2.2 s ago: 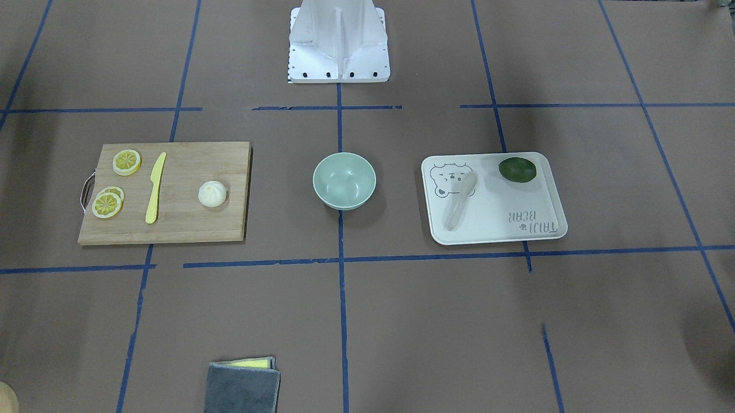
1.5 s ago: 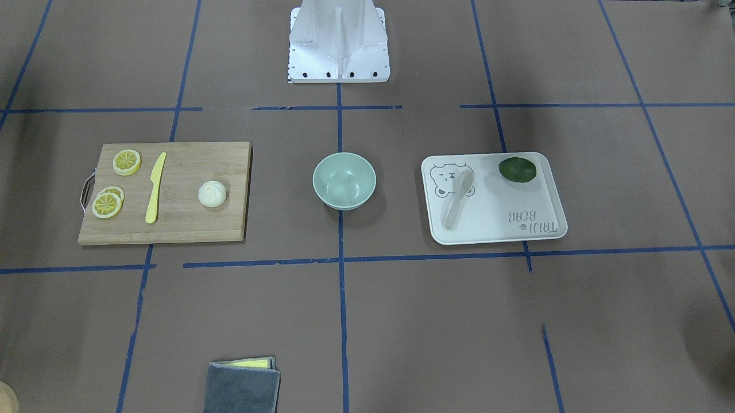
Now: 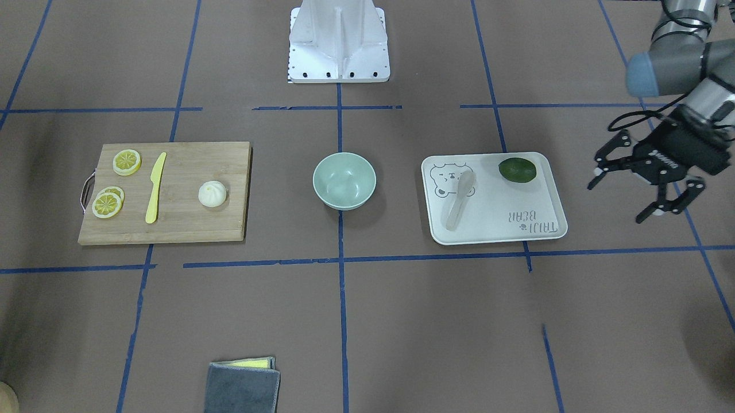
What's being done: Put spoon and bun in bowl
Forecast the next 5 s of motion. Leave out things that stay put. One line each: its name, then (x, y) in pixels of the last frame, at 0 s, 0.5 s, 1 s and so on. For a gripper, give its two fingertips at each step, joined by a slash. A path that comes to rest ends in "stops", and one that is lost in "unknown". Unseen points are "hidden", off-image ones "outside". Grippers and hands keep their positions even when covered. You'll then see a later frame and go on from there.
white spoon: (459, 197) (459, 197) (459, 197) (459, 197) (459, 198) (457, 201) (432, 200) (398, 197) (363, 195) (354, 193) (353, 193)
robot's left gripper: (611, 221)/(568, 191) (523, 218)/(484, 197) (479, 204)/(444, 190) (469, 206)/(442, 195) (463, 209)/(445, 202) (454, 207)/(451, 206) (423, 207)/(419, 206) (365, 201)/(362, 202) (366, 195)/(356, 197) (434, 196)/(392, 188) (593, 227)/(543, 206)
robot's right gripper: outside outside outside outside outside outside outside outside outside outside (110, 194)/(61, 213)

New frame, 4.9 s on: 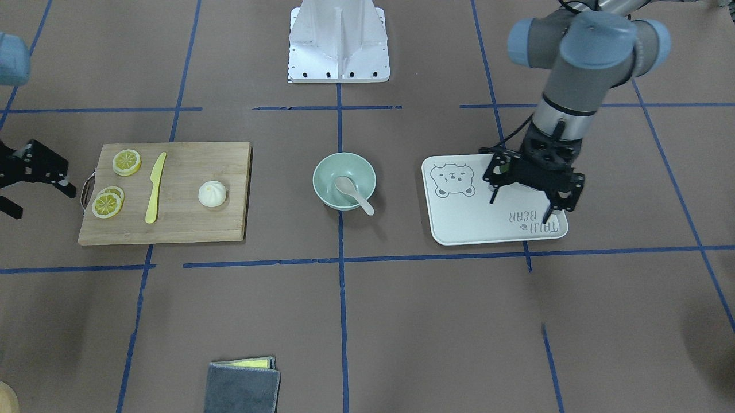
round white bun: (212, 194) (212, 194) (212, 194) (212, 194) (212, 194) (213, 194) (215, 195) (248, 187) (300, 179) (336, 181) (345, 179)
robot's left gripper: (542, 220)/(494, 202) (734, 220)/(677, 202) outside outside stops
robot's right gripper: (72, 195)/(21, 215) (181, 186)/(135, 202) (224, 172)/(177, 184) (230, 170)/(185, 181) (240, 178)/(198, 186) (232, 189)/(194, 195) (219, 196)/(204, 198) (245, 191)/(243, 191) (310, 175)/(308, 175) (353, 182)/(350, 182) (348, 177)/(322, 177)

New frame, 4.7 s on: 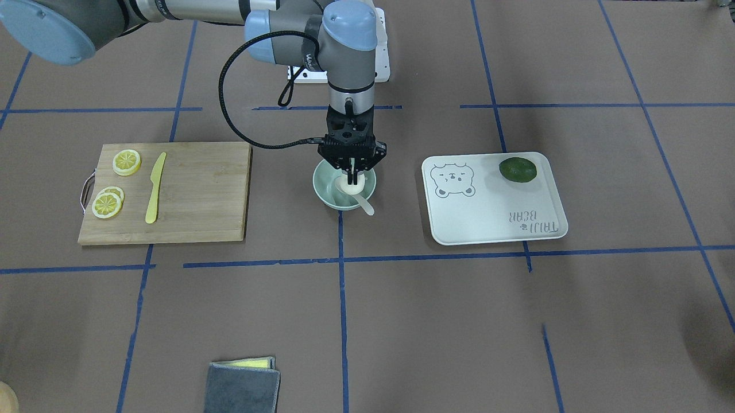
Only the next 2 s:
round white bun: (351, 182) (340, 176) (335, 173) stops
robot's right gripper: (348, 184)/(341, 183) (340, 174)/(300, 175) (237, 207)/(186, 215) (28, 218)/outside outside

